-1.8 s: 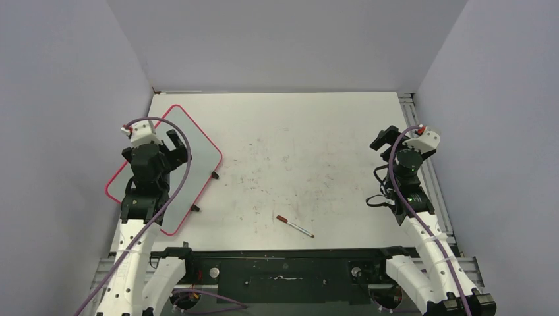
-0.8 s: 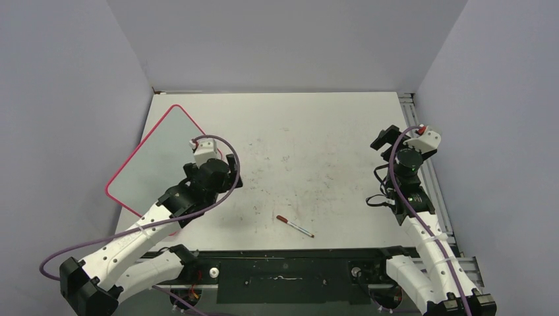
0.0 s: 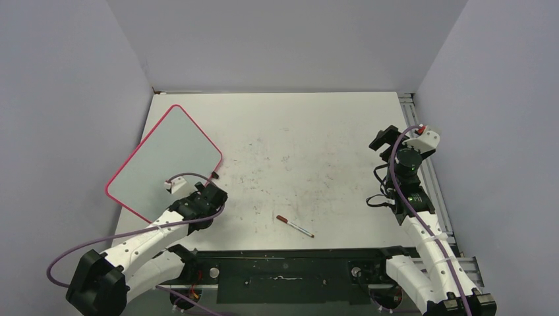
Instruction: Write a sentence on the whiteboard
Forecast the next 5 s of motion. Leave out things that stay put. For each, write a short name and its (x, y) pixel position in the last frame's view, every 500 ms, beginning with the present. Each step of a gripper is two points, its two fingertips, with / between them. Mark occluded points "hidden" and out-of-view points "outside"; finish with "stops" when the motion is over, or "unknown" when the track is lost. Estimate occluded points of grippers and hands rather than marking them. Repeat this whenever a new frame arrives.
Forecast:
red-framed whiteboard: (168, 170) (168, 170) (168, 170) (168, 170) (168, 170) (168, 170) (177, 164) (196, 154) (214, 145) (224, 140) (225, 140)
robot's left gripper: (187, 217)/(205, 202) (190, 213)/(201, 202) (190, 212)/(198, 203) (191, 212)/(196, 206) (192, 210)/(195, 206) (193, 210)/(196, 206) (199, 206)/(203, 204) (211, 198)/(215, 196) (222, 188)/(226, 187) (227, 182)/(234, 181) (225, 179)/(243, 176)
robot's right gripper: (381, 132)/(406, 144) (381, 132)/(405, 144) (380, 132)/(404, 144) (379, 132)/(404, 144) (378, 132)/(403, 144) (376, 133)/(401, 145) (374, 134)/(399, 145) (374, 134)/(399, 145) (372, 134)/(396, 145) stops

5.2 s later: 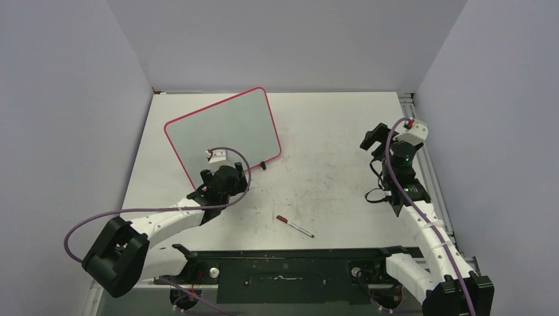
white marker pen: (295, 226) (295, 226) (295, 226) (295, 226) (295, 225) (296, 221) (298, 218) (296, 219) hidden hidden (261, 176)
robot's left gripper: (221, 183)/(243, 178) (231, 194)/(252, 192) (271, 193)/(285, 212) (282, 206)/(287, 227) (285, 210)/(290, 226) (290, 214)/(292, 219) (287, 219)/(291, 224) (283, 220)/(290, 229) (281, 225)/(284, 228) (272, 222)/(274, 223) (254, 189)/(256, 191)
robot's right gripper: (369, 133)/(393, 143) (367, 132)/(391, 142) (366, 132)/(390, 141) (369, 132)/(394, 141) (370, 132)/(395, 141) (369, 132)/(395, 141) (369, 132)/(394, 141) (369, 133)/(394, 141) (368, 133)/(393, 142) (363, 134)/(388, 142) (327, 147)/(345, 150)

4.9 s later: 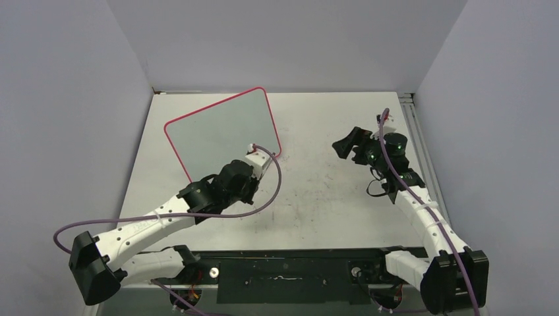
white marker pen: (259, 174) (272, 191) (279, 201) (281, 203) (281, 204) (282, 204) (281, 200) (285, 166) (280, 159) stops
red marker cap: hidden (260, 200) (267, 209) (269, 211) (269, 212) (271, 213) (268, 208) (271, 165) (266, 158) (261, 155) (259, 155)
robot's left gripper: (255, 186)/(256, 187) (259, 203)/(261, 205) (266, 212)/(267, 214) (266, 213)/(267, 215) (267, 213)/(268, 215) (268, 215)/(269, 217) (261, 202)/(272, 219) (255, 153)/(272, 163) (263, 150)/(269, 155) (258, 148)/(261, 150) (257, 147)/(257, 147)
robot's right gripper: (333, 144)/(353, 148) (294, 180)/(303, 177) (282, 200)/(286, 197) (280, 205)/(282, 202) (280, 206)/(282, 204) (279, 208)/(281, 206) (279, 203)/(280, 202) (291, 156)/(292, 154) (277, 158)/(277, 156) stops

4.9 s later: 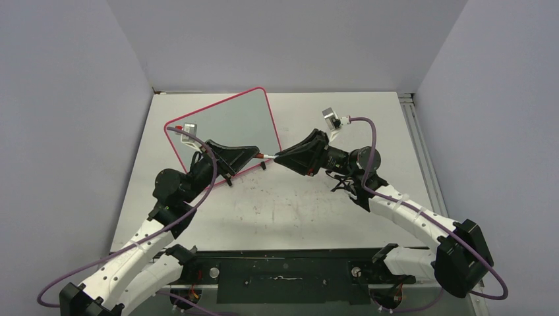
white marker pen: (276, 157) (275, 156) (274, 155) (272, 159) (270, 156) (273, 153) (296, 147) (298, 149) stops
red marker cap: (259, 155) (259, 154) (259, 153) (255, 157) hidden hidden hidden hidden hidden (264, 210) (265, 206)
robot's left gripper: (257, 147)/(257, 147) (257, 147)/(258, 147) (260, 148)/(260, 148) (255, 151)/(255, 151) (245, 149)/(245, 149) (234, 142)/(234, 142) (242, 180)/(245, 180) (256, 208)/(259, 208) (257, 213)/(259, 212) (249, 214)/(261, 212) (230, 191)/(244, 187)
robot's right gripper: (275, 158)/(275, 155) (275, 156)/(275, 154) (274, 156)/(274, 153) (271, 158)/(272, 156) (272, 158)/(273, 156) (277, 154)/(277, 152) (297, 147)/(300, 145) (297, 149)/(300, 148) stops

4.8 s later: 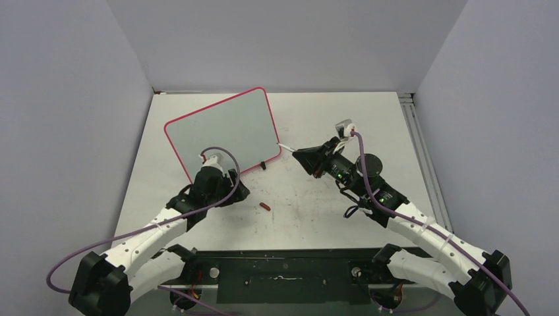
red-framed whiteboard: (225, 140) (225, 140) (225, 140) (225, 140) (227, 140) (234, 141) (247, 141) (252, 141) stops
white marker pen: (295, 152) (295, 152) (295, 153) (294, 153) (294, 154) (295, 155) (298, 154) (300, 154) (301, 153) (292, 155) (262, 157)
robot's left gripper: (233, 196)/(248, 192) (224, 191)/(237, 186) (226, 187)/(234, 184) (226, 182)/(232, 180) (226, 182)/(230, 181) (231, 185)/(234, 183) (246, 184)/(249, 183) (253, 192)/(266, 190) (247, 183)/(269, 183) (198, 152)/(221, 150) (199, 148)/(214, 148)
robot's right gripper: (294, 152)/(297, 150) (294, 152)/(296, 150) (293, 154)/(296, 152) (292, 153)/(294, 152) (292, 154)/(294, 153) (295, 155)/(297, 153) (296, 154)/(298, 152) (298, 154)/(300, 152) (301, 154)/(304, 152) (294, 155)/(297, 153) (257, 157)/(260, 155)

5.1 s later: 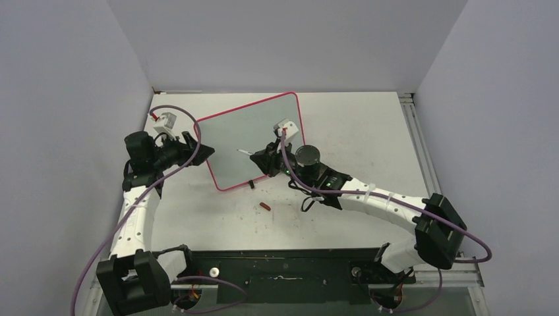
white marker pen: (256, 156) (236, 152) (229, 148) (225, 144) (220, 142) (219, 141) (219, 141) (221, 141) (224, 141) (225, 144) (225, 147)
robot's right gripper: (251, 156)/(254, 154) (230, 151)/(233, 149) (222, 148)/(225, 146) (220, 143)/(222, 141) (215, 139)/(218, 137) (213, 141)/(216, 139) (214, 138)/(217, 136) (216, 137)/(219, 135) (220, 138)/(223, 136) (225, 141)/(228, 139) (220, 145)/(224, 143)

